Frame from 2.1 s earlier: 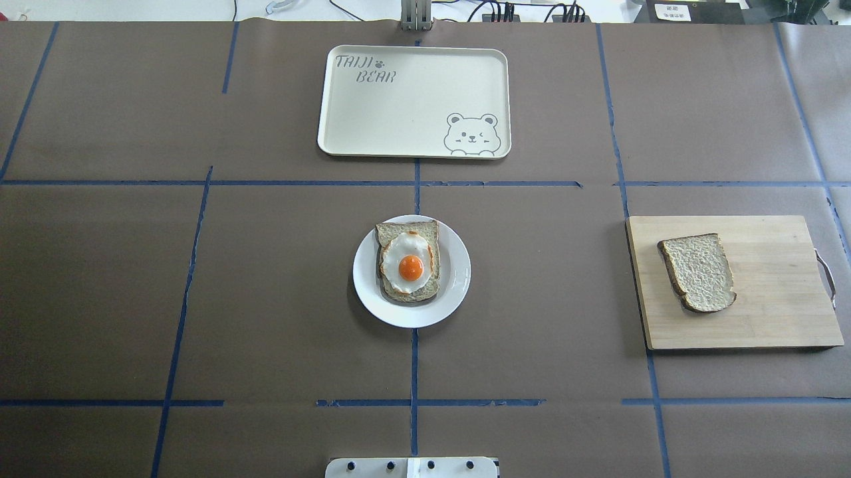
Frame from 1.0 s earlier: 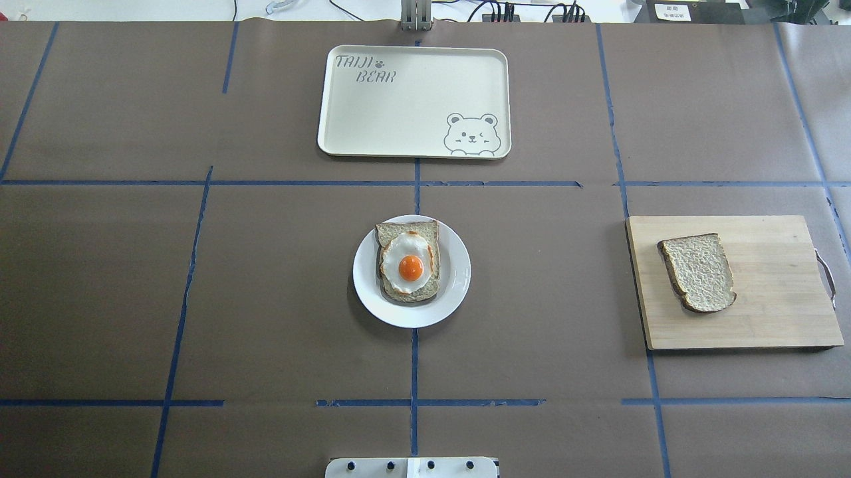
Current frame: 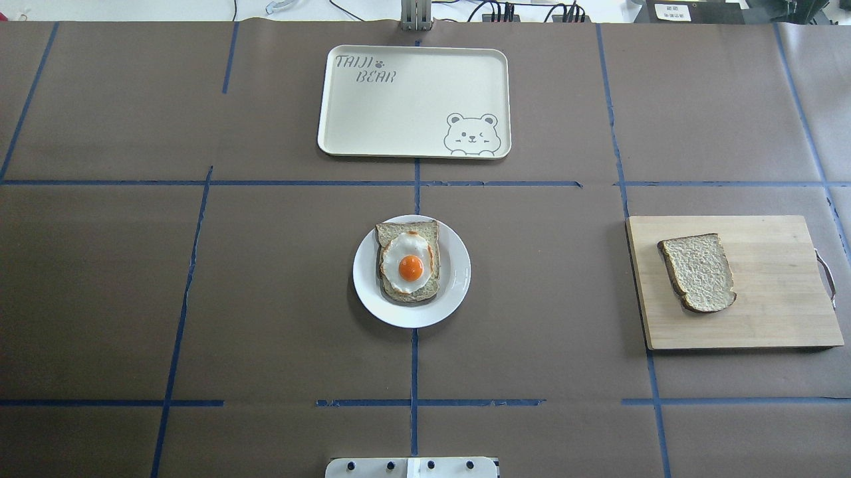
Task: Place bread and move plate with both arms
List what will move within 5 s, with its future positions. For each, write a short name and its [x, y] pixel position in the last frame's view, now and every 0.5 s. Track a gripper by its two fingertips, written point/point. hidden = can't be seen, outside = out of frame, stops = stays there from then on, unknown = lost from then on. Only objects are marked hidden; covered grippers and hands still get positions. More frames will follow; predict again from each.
plain bread slice: [697, 272] [697, 272] [697, 272] [697, 272] [697, 272] [697, 272] [694, 271] [666, 262] [638, 252] [608, 243] [514, 236]
robot's right gripper: outside outside [795, 255]/[841, 256] [732, 255]/[774, 261] [706, 255]/[745, 262] [703, 258]/[739, 264] [704, 263]/[732, 267] [711, 264]/[717, 265] [695, 256]/[700, 257] [635, 232]/[637, 233] [514, 217]/[517, 218]

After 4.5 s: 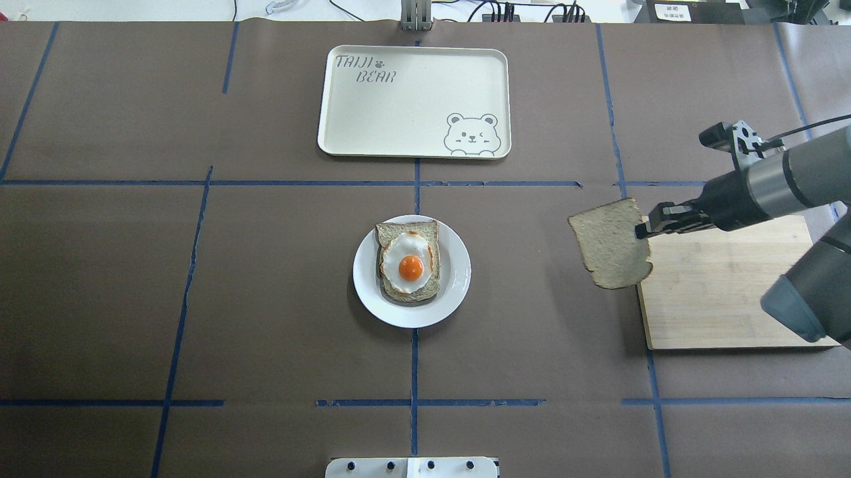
plain bread slice: [610, 243] [516, 236] [425, 230] [419, 239] [412, 247] [406, 256] stops
robot's left gripper: outside outside outside outside outside outside outside outside outside [110, 217]/[152, 203] [249, 240]/[285, 219]
robot's right gripper: [637, 233]/[639, 234] [517, 217]/[520, 217] [451, 222]/[454, 223] [432, 234]/[435, 235] [430, 247]/[433, 248] [432, 249]/[435, 250] [433, 250]/[437, 251] [426, 243]/[452, 253] [482, 226]/[522, 243] [569, 221]/[608, 239] [661, 227]/[703, 236]

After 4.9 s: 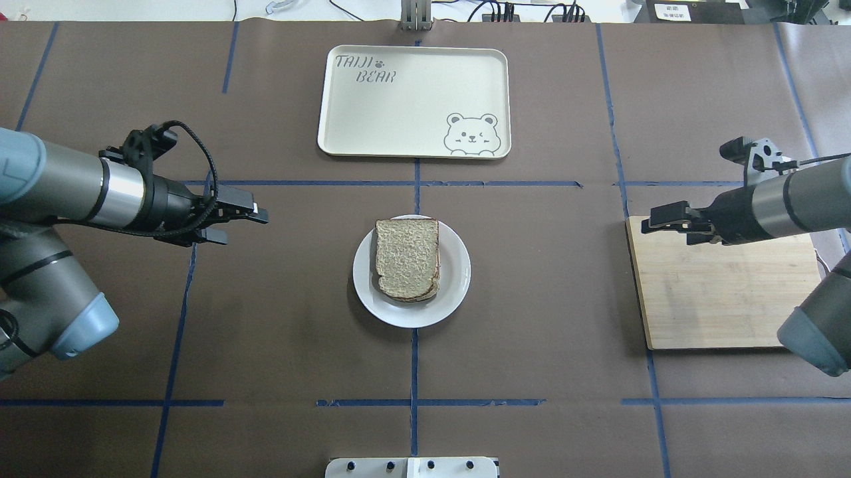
plain bread slice: [407, 258] [407, 258] [407, 258] [407, 258] [407, 258] [407, 258] [407, 258] [407, 258] [407, 258] [411, 249] [417, 239]
white round plate: [411, 271] [411, 271] [411, 271] [411, 271] [411, 271] [411, 271] [411, 271] [411, 271] [411, 271] [417, 263] [423, 254]
bread slice with fried egg: [408, 262] [408, 262] [408, 262] [408, 262] [408, 262] [408, 262] [408, 262] [408, 262] [408, 262] [413, 254] [418, 245]
robot's left gripper: [231, 236]/[269, 216] [302, 251]/[329, 231] [323, 252]/[345, 231] [336, 260]/[355, 242] [347, 265]/[362, 251] [352, 272]/[365, 259] [362, 277]/[373, 267] [365, 280]/[374, 272] [367, 281]/[376, 274] [373, 282]/[378, 277] [382, 274]/[383, 273]
robot's right gripper: [645, 228]/[686, 238] [701, 221]/[742, 229] [707, 221]/[748, 229] [707, 221]/[748, 230] [714, 221]/[754, 230] stops

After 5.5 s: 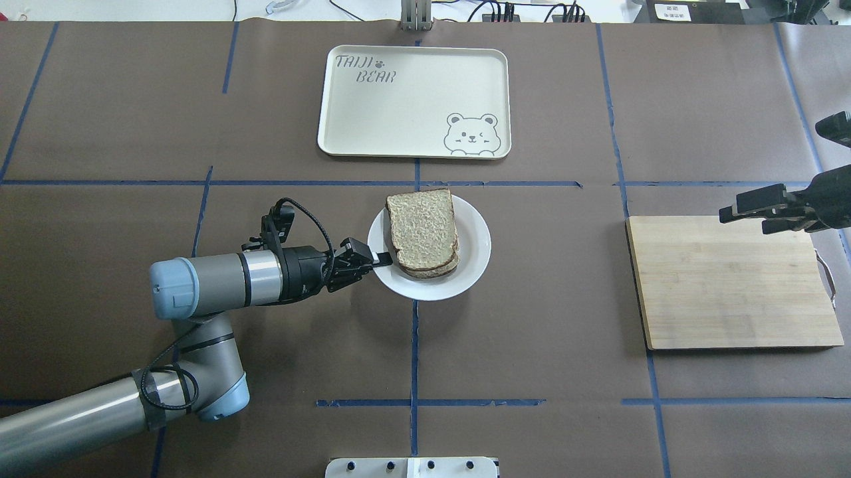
plain bread slice: [422, 230] [418, 150] [414, 95] [405, 73] stops
white round plate: [429, 246] [428, 166] [424, 109] [416, 85] [413, 87] stops
bread slice with fried egg: [423, 236] [421, 157] [418, 102] [408, 80] stops
robot's left gripper: [391, 257]/[392, 256] [392, 188]/[393, 187] [394, 123]/[395, 121] [388, 109]/[389, 107] [387, 112]/[388, 110] [385, 120]/[392, 106] [365, 116]/[375, 96] [312, 113]/[328, 90] [193, 84]/[225, 70] [13, 108]/[58, 120] outside
robot's right gripper: [721, 217]/[762, 227] [736, 214]/[775, 226] [750, 222]/[790, 234] [760, 231]/[800, 243] [760, 232]/[800, 244] [760, 232]/[800, 244] [758, 231]/[799, 243] [774, 224]/[814, 236] [818, 220]/outside outside outside

